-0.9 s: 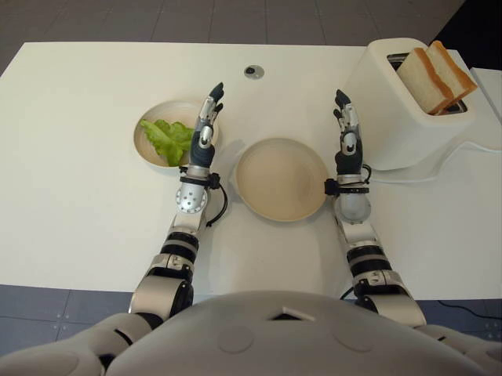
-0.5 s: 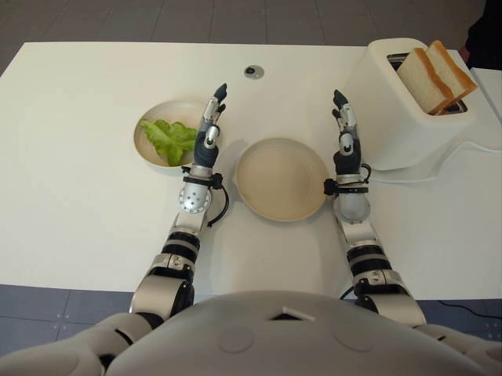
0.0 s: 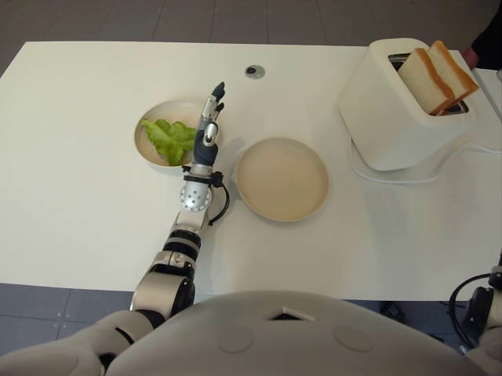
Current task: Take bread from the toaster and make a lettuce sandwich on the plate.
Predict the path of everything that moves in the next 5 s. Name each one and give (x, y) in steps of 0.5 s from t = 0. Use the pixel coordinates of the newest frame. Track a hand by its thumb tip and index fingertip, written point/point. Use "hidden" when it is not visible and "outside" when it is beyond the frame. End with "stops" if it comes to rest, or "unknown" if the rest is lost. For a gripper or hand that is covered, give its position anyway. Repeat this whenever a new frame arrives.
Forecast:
slice of white bread: (444, 78) (443, 76) (475, 34) (324, 144) (283, 174) (282, 175) (281, 175) (283, 174) stops
slice of white bread: (423, 82) (423, 82) (423, 82) (423, 82) (423, 82) (423, 82) (423, 82) (423, 82) (423, 82) (423, 82) (432, 30)
green lettuce leaf: (169, 140) (169, 140) (169, 140) (169, 140) (169, 138) (168, 136) (184, 139) (225, 150) (266, 160) (282, 164) (282, 164)
left robot hand: (211, 127)/(224, 82) (212, 128)/(225, 82) (212, 128)/(225, 81) (201, 123)/(211, 75) (191, 129)/(196, 84) (183, 139)/(181, 99) (194, 152)/(191, 112) (236, 168)/(238, 123) (278, 185)/(285, 135) (268, 170)/(272, 106) (240, 150)/(237, 86)
right robot hand: outside (449, 100)/(466, 70) (489, 60)/(495, 39) (338, 143)/(344, 123) (302, 171)/(302, 143) (308, 177)/(299, 139) (329, 168)/(323, 120) (375, 134)/(387, 78) (421, 100)/(451, 36) (420, 95)/(452, 62) (468, 25)/(483, 18)

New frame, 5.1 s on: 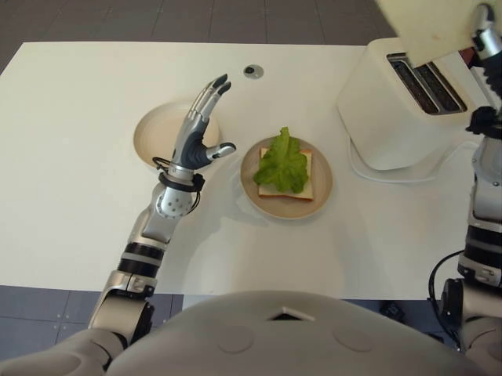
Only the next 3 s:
slice of white bread: (285, 173) (285, 173) (288, 175) (284, 178) (284, 178) (276, 124) (276, 124)
slice of white bread: (434, 17) (289, 157) (289, 161) (282, 162) (282, 162) (270, 112) (270, 112)
green lettuce leaf: (282, 164) (282, 164) (285, 165) (282, 168) (282, 168) (272, 117) (272, 117)
round beige plate: (286, 178) (286, 178) (289, 178) (285, 179) (285, 179) (275, 125) (275, 125)
left robot hand: (235, 147)/(231, 84) (232, 172)/(238, 91) (277, 230)/(304, 183) (280, 208)/(290, 186) (283, 266)/(289, 255) (252, 167)/(262, 142) (201, 149)/(235, 76)
right robot hand: (482, 7)/(493, 4) (303, 146)/(309, 130) (300, 150)/(305, 135) (341, 160)/(323, 110) (304, 258)/(293, 244) (298, 167)/(296, 143) (360, 128)/(363, 65)

